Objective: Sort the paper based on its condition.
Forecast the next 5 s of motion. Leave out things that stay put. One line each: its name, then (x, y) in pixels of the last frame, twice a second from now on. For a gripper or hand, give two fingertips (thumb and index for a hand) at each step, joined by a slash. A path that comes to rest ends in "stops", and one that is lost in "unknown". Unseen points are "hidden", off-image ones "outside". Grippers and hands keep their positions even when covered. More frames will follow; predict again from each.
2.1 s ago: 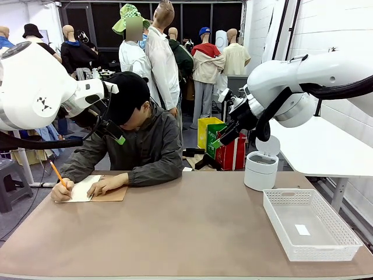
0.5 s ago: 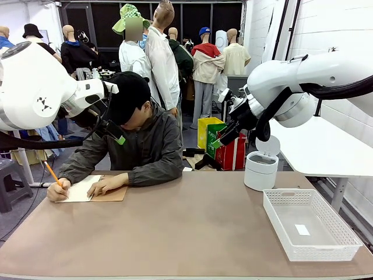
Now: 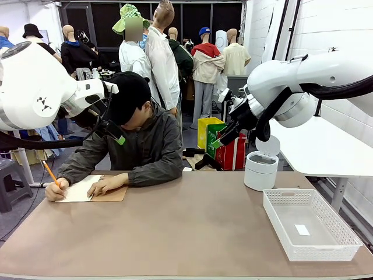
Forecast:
hand on the left: (64, 190)/(64, 195) (64, 190)/(64, 195) (64, 190)/(64, 195) (64, 190)/(64, 195) (61, 190)/(61, 195) (60, 190)/(59, 195) (61, 190)/(61, 195) (61, 190)/(61, 195) (60, 190)/(59, 195) (59, 190)/(58, 195) (56, 190)/(53, 195)

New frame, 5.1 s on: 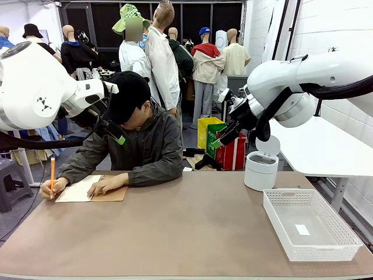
orange pencil: (52, 178) (71, 180) (90, 182) (117, 185) (142, 194) stops
hand on the left: (55, 190)/(52, 195) (70, 187)/(67, 191) (86, 184)/(83, 187) (86, 185)/(82, 189) (87, 191)/(85, 198) (86, 190)/(86, 196) (87, 189)/(85, 196) (88, 188)/(85, 196) (90, 187)/(85, 196) (99, 182)/(93, 190) (110, 176)/(104, 182)
hand on the right: (100, 179)/(88, 195) (98, 179)/(92, 190) (95, 179)/(96, 185) (113, 183)/(115, 188) (138, 189)/(139, 194) (138, 190)/(139, 195) (136, 189)/(136, 195) (123, 189)/(120, 196) (110, 188)/(103, 196) (102, 188)/(93, 197) (102, 188)/(93, 197)

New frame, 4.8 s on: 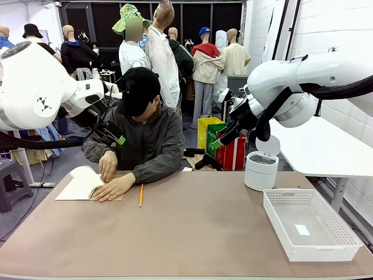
white sheet of paper: (80, 183) (82, 180) (84, 177) (90, 173) (102, 166) (114, 160) (113, 161) (112, 155) (122, 155) (142, 164) (162, 172)
hand on the left: (111, 175)/(105, 181) (107, 176)/(101, 184) (102, 178)/(96, 186) (103, 174)/(97, 182) (112, 163)/(107, 169) (120, 152)/(117, 156) (118, 152)/(115, 156) (114, 145)/(113, 148) (108, 147)/(110, 150) (98, 165)/(99, 169) (89, 184)/(88, 188)
hand on the right: (102, 188)/(93, 197) (102, 188)/(93, 197) (102, 188)/(93, 197) (102, 188)/(93, 197) (102, 188)/(93, 197) (102, 188)/(93, 197) (104, 179)/(98, 188) (123, 158)/(115, 167) (145, 149)/(134, 159) (159, 159)/(150, 168) (174, 169)/(165, 177)

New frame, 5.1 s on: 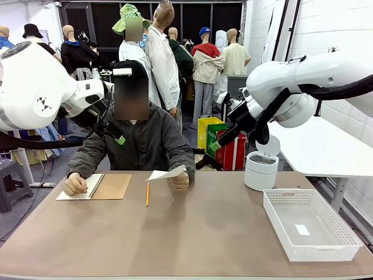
white sheet of paper: (166, 174) (172, 171) (176, 170) (179, 171) (180, 172) (181, 173) (182, 173) (182, 173) stops
hand on the right: (177, 171)/(168, 178) (181, 169)/(173, 177) (183, 168)/(176, 176) (183, 168)/(176, 177) (183, 169)/(177, 178) stops
robot's right gripper: (220, 140)/(213, 149) (224, 156)/(211, 153) (224, 157)/(210, 152) (223, 160)/(209, 152) (218, 169)/(206, 151) (214, 172)/(205, 151) (214, 172)/(205, 151) (210, 182)/(202, 160) (206, 182)/(199, 159) (202, 176)/(198, 165) (200, 174)/(198, 167)

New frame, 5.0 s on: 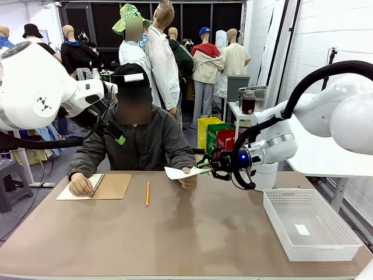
white sheet of paper: (185, 172) (183, 173) (194, 167) (228, 167) (251, 177) (256, 181) (270, 186) (288, 197) (290, 207) (292, 214) (294, 219)
hand on the left: (91, 187)/(91, 192) (91, 187)/(91, 192) (92, 187)/(91, 192) (92, 187)/(91, 192) (95, 183)/(94, 188) (102, 179)/(99, 184) (106, 185)/(101, 187) stops
hand on the right: (184, 169)/(178, 179) (182, 167)/(177, 178) (165, 176)/(165, 185) (146, 191)/(151, 195) (142, 195)/(149, 197) stops
robot's right gripper: (200, 174)/(198, 167) (199, 169)/(199, 169) (204, 159)/(204, 159) (241, 159)/(241, 159) (259, 172)/(259, 172) (259, 171)/(259, 171) (281, 182)/(281, 182) (296, 191)/(296, 191) (296, 202)/(296, 202) (297, 209)/(297, 209) (304, 217)/(299, 216)

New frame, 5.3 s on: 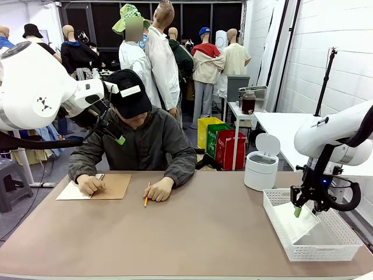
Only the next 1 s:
robot's right gripper: (311, 220)/(297, 217) (324, 214)/(297, 208) (327, 207)/(298, 201)

